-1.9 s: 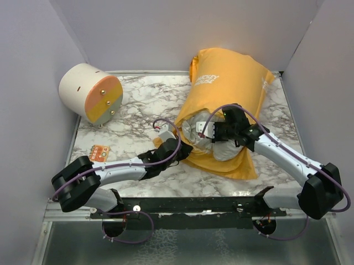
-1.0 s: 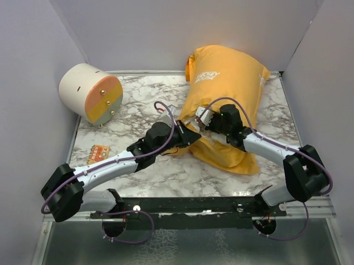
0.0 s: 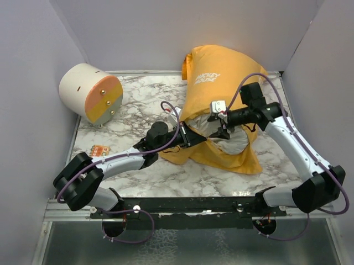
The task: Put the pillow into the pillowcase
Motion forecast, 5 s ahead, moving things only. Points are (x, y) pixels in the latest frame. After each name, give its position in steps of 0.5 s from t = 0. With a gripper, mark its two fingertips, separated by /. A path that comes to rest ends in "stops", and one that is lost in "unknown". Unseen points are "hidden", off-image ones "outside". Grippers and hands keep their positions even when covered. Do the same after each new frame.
yellow Mickey Mouse pillowcase: (220, 109) (220, 109) (219, 110) (218, 110) (216, 111) (216, 117) (216, 118) (219, 115) (220, 115) (219, 116) (217, 106)
robot's left gripper: (207, 139)/(207, 139) (207, 140)/(207, 140) (206, 142)/(206, 142) (209, 144)/(209, 144) (198, 137)/(198, 137) (194, 144)/(194, 144) (195, 144)/(195, 144) (193, 134)/(193, 134) (199, 130)/(199, 130) (200, 133)/(200, 133) (197, 107)/(197, 107)
robot's right gripper: (209, 136)/(208, 121) (229, 153)/(226, 136) (234, 144)/(233, 140) (218, 126)/(219, 124) (222, 152)/(221, 145) (223, 135)/(220, 114) (199, 135)/(198, 125) (210, 129)/(210, 128) (208, 137)/(207, 133) (215, 120)/(217, 102) (230, 118)/(236, 108)

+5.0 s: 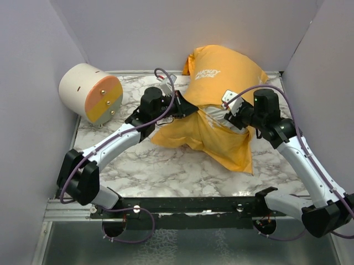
white pillow: (222, 95) (221, 97) (219, 99) (219, 99) (219, 99) (221, 98) (220, 99) (219, 101) (218, 101) (219, 101) (221, 99)
robot's left gripper: (197, 107)/(197, 107) (182, 115)/(188, 115) (209, 139)/(216, 150) (212, 135)/(213, 148) (209, 139)/(209, 139) (218, 139)/(218, 139) (200, 125)/(205, 131) (181, 145)/(185, 145) (184, 133)/(189, 130) (184, 129)/(184, 129) (191, 125)/(191, 125)
robot's right gripper: (230, 117)/(236, 108) (220, 122)/(223, 114) (223, 128)/(225, 119) (223, 127)/(224, 123) (223, 125)/(224, 123) (224, 132)/(225, 131) (228, 131)/(232, 119) (215, 133)/(215, 110) (199, 122)/(200, 102) (196, 114)/(198, 105) (198, 120)/(199, 116)

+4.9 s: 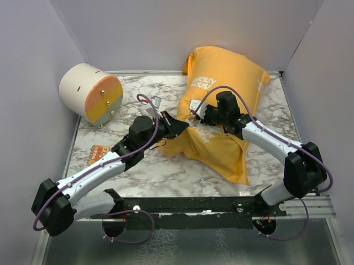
yellow Mickey Mouse pillowcase: (219, 110) (217, 114) (216, 116) (216, 116) (217, 116) (220, 116) (223, 115) (225, 115) (227, 112) (229, 113) (231, 115)
white pillow: (221, 99) (220, 101) (218, 102) (218, 102) (218, 102) hidden hidden (223, 105) (223, 104) (225, 105) (227, 107)
robot's left gripper: (189, 124)/(189, 124) (189, 131)/(195, 131) (184, 111)/(195, 124) (185, 114)/(194, 125) (193, 120)/(193, 121) (199, 125)/(199, 125) (208, 129)/(208, 129) (206, 122)/(206, 122) (201, 118)/(204, 121) (221, 124)/(221, 124) (206, 123)/(209, 125)
robot's right gripper: (200, 117)/(200, 114) (201, 126)/(203, 115) (211, 155)/(203, 133) (203, 156)/(200, 140) (201, 144)/(199, 127) (203, 138)/(203, 136) (222, 124)/(222, 123) (227, 123)/(227, 122) (226, 120)/(227, 119) (227, 124)/(228, 123) (243, 120)/(244, 119)

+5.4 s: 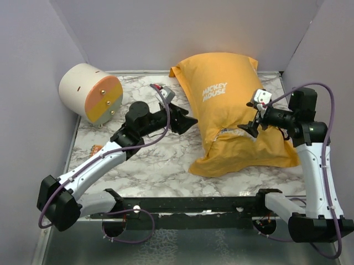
yellow Mickey Mouse pillowcase: (232, 116) (232, 116) (232, 116) (234, 117) (232, 118) (232, 118) (232, 118) (233, 118) (229, 118) (218, 117) (186, 110)
robot's left gripper: (190, 113)/(198, 120) (217, 156)/(221, 161) (225, 145)/(227, 146) (221, 142)/(225, 145) (191, 141)/(201, 148) (188, 129)/(197, 132) (188, 107)/(193, 101) (196, 119)/(200, 111) (205, 116)/(205, 114) (203, 112)/(203, 112) (210, 74)/(210, 74)
robot's right gripper: (238, 125)/(246, 105) (234, 129)/(238, 109) (232, 121)/(232, 119) (239, 144)/(239, 139) (236, 158)/(236, 132) (232, 153)/(236, 128) (234, 115)/(245, 94) (237, 117)/(248, 99) (237, 118)/(248, 101) (240, 113)/(252, 96) (241, 105)/(253, 94)

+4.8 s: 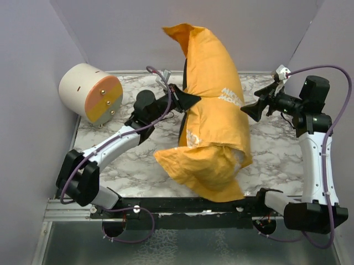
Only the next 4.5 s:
yellow Mickey Mouse pillowcase: (211, 117) (196, 112) (215, 116) (214, 114) (199, 114) (190, 120) stops
robot's left gripper: (200, 96)/(200, 96) (232, 80)/(238, 82) (199, 85)/(210, 92) (198, 142)/(207, 146) (232, 126)/(243, 134) (176, 69)/(194, 79) (165, 77)/(184, 88) (166, 77)/(184, 87) (168, 78)/(185, 86) (168, 74)/(183, 82)
robot's right gripper: (242, 107)/(255, 93) (247, 102)/(261, 91) (251, 105)/(263, 97) (235, 112)/(241, 107) (235, 80)/(250, 68) (252, 65)/(275, 47) (258, 59)/(282, 44) (256, 63)/(279, 50) (254, 71)/(276, 59) (256, 69)/(279, 58)

